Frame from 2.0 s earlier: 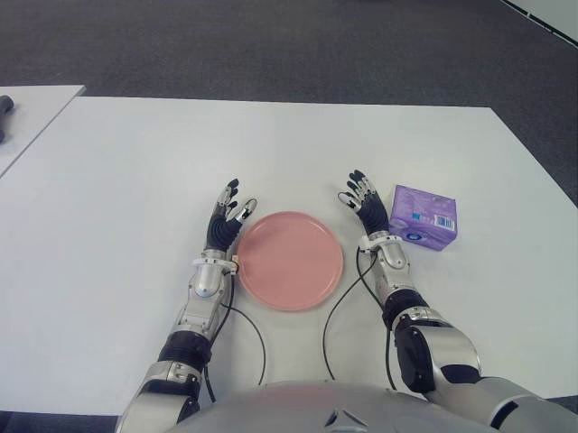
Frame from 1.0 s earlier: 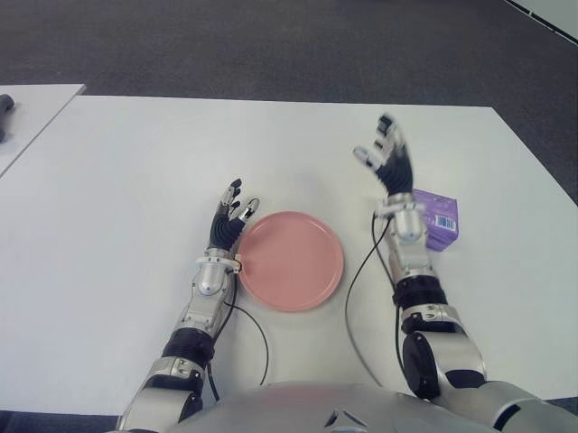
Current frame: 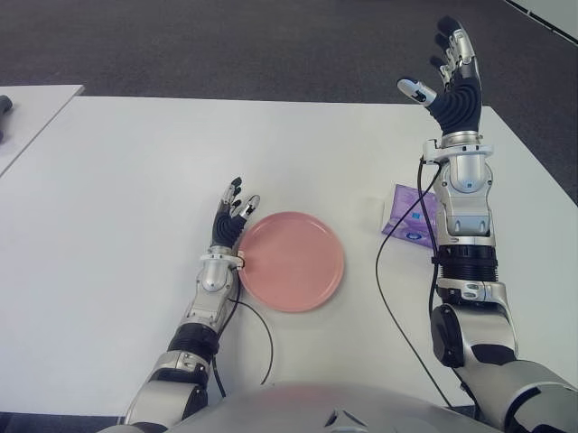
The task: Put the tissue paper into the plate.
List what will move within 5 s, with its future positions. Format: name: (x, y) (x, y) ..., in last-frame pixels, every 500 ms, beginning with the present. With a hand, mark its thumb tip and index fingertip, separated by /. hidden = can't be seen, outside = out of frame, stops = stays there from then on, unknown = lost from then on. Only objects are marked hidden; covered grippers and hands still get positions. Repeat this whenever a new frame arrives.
right robot hand: (400, 83)/(445, 20) (405, 84)/(447, 23) (402, 110)/(426, 55) (405, 143)/(421, 95) (408, 177)/(417, 136) (411, 210)/(412, 176) (406, 214)/(407, 180) (403, 217)/(402, 182) (401, 222)/(397, 182) (404, 236)/(395, 190) (404, 246)/(393, 199)

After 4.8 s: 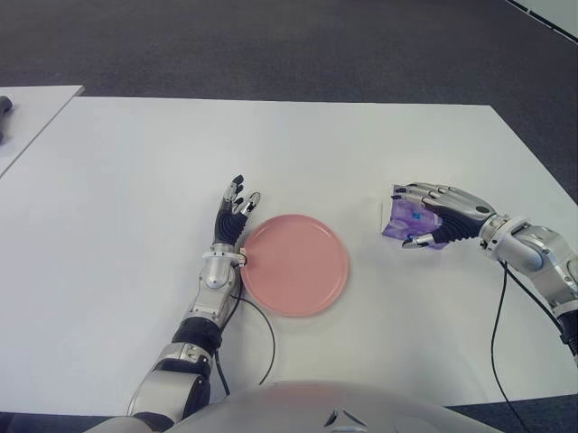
purple tissue pack: (421, 217) (423, 216) (425, 214) (428, 212) (429, 212) (429, 212) (429, 212) (429, 212) (428, 212) (425, 209) (422, 204)
right robot hand: (403, 244)/(392, 197) (405, 249)/(395, 202) (407, 254)/(398, 208) (409, 251)/(403, 204) (413, 239)/(413, 191) (418, 231)/(424, 181) (423, 226)/(431, 175) (422, 227)/(432, 178) (414, 235)/(423, 191) (400, 239)/(408, 197) (396, 234)/(405, 192)

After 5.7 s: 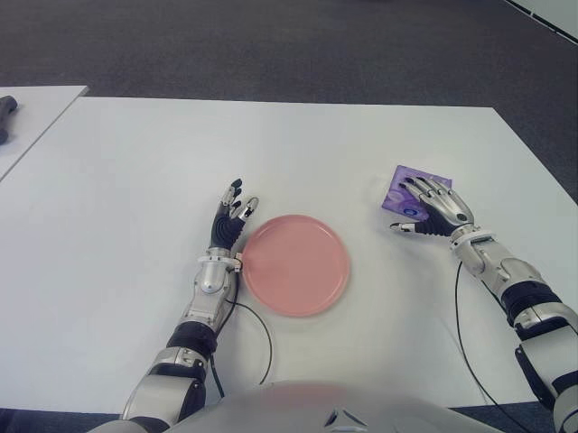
purple tissue pack: (418, 197) (421, 196) (426, 195) (424, 195) (424, 195) (424, 195) (424, 195) (424, 195) (424, 195) (427, 196) (433, 197)
right robot hand: (391, 226)/(400, 185) (393, 227)/(404, 184) (399, 225)/(412, 181) (411, 198)/(429, 149) (408, 188)/(428, 138) (403, 181)/(425, 133) (396, 188)/(416, 143) (390, 196)/(408, 155) (384, 204)/(399, 166) (386, 207)/(402, 169) (392, 206)/(409, 170)

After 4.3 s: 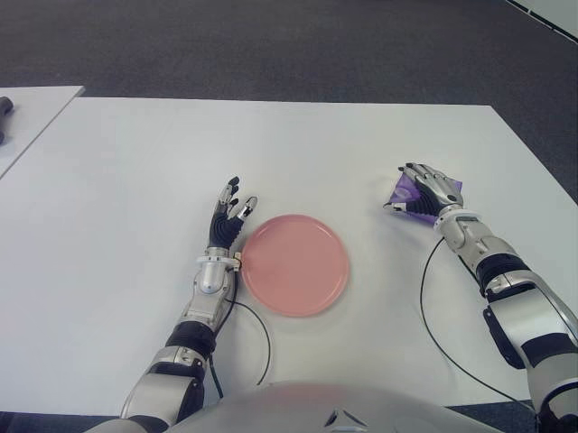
purple tissue pack: (425, 196) (430, 197) (438, 198) (437, 201) (435, 204) (434, 207) (430, 208) (426, 208) (402, 192) (378, 176) (358, 167)
right robot hand: (384, 207)/(399, 169) (389, 207)/(406, 170) (396, 206)/(415, 170) (393, 208)/(413, 176) (391, 210)/(412, 181) (389, 212)/(410, 185) (385, 213)/(406, 186) (382, 214)/(402, 188) (362, 195)/(384, 167) (341, 176)/(366, 146) (323, 165)/(348, 131)

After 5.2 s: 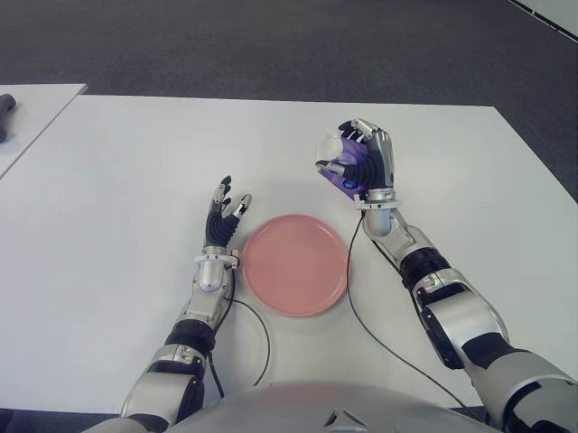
purple tissue pack: (351, 165) (343, 161) (315, 182) (297, 218) (292, 244) (293, 247) (294, 241) (293, 240) (298, 244) (304, 250) (306, 253)
right robot hand: (317, 163)/(340, 127) (310, 160)/(331, 120) (276, 197)/(290, 148) (270, 243)/(267, 191) (269, 273)/(258, 223) (269, 275)/(258, 229) (266, 267)/(260, 223) (264, 262)/(259, 220) (267, 268)/(251, 216) (277, 273)/(250, 213) (290, 279)/(254, 221)

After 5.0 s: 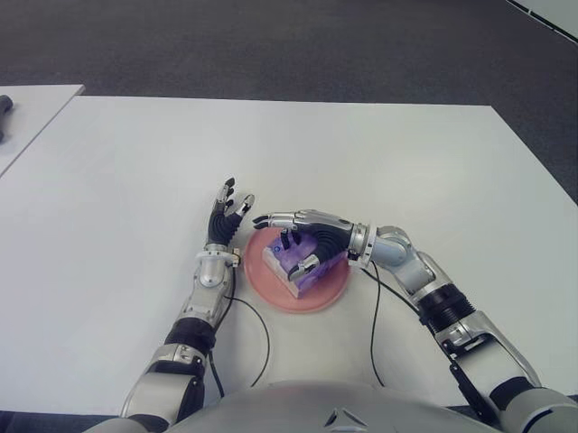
right robot hand: (290, 279)/(254, 221) (319, 198)/(282, 143) (383, 141)/(352, 80) (401, 144)/(382, 89) (392, 160)/(384, 118) (392, 160)/(385, 117) (391, 160)/(385, 117) (390, 157)/(383, 115) (388, 156)/(381, 115) stops

